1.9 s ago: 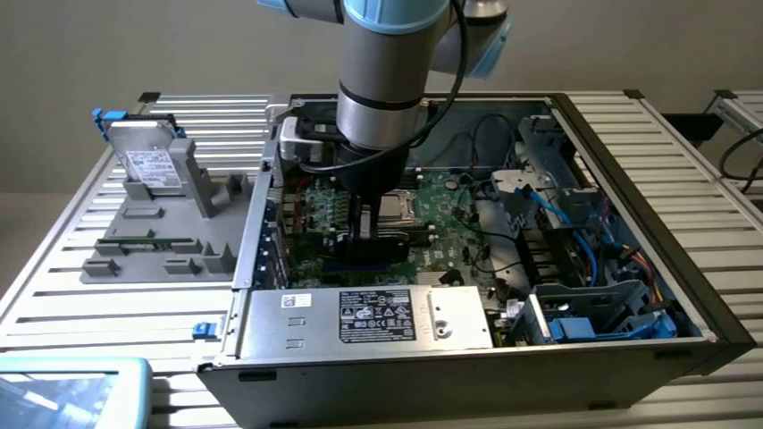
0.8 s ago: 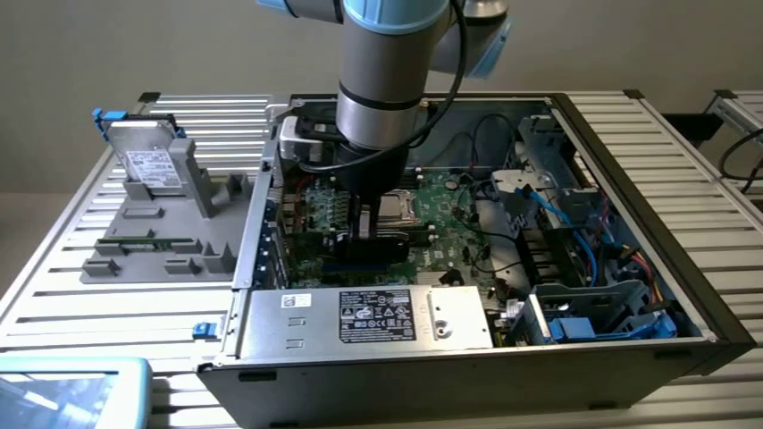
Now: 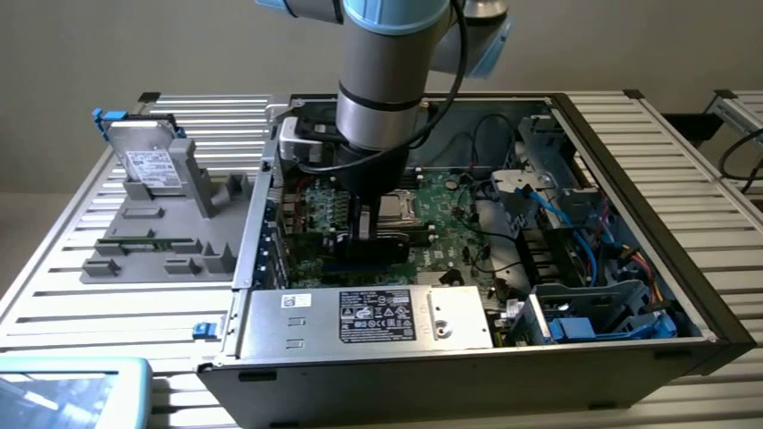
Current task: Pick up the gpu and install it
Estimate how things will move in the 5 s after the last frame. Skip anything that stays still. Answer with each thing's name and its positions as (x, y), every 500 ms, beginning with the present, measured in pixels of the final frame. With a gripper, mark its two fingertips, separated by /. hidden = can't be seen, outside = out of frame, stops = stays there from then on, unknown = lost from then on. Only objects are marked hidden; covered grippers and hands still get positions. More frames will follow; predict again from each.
graphics card: (347, 248) (347, 248) (347, 248) (347, 249) (347, 249) (348, 248) (353, 242) (362, 237) (371, 234) (372, 239) (367, 242)
gripper: (355, 242)/(355, 254) (355, 243)/(355, 254) (355, 243)/(355, 254) (355, 242)/(355, 253) (355, 242)/(355, 253) (356, 242)/(356, 253) (362, 237)/(362, 248) (374, 227)/(375, 239) (379, 229)/(380, 240) (380, 233)/(381, 245) (375, 236)/(375, 247)

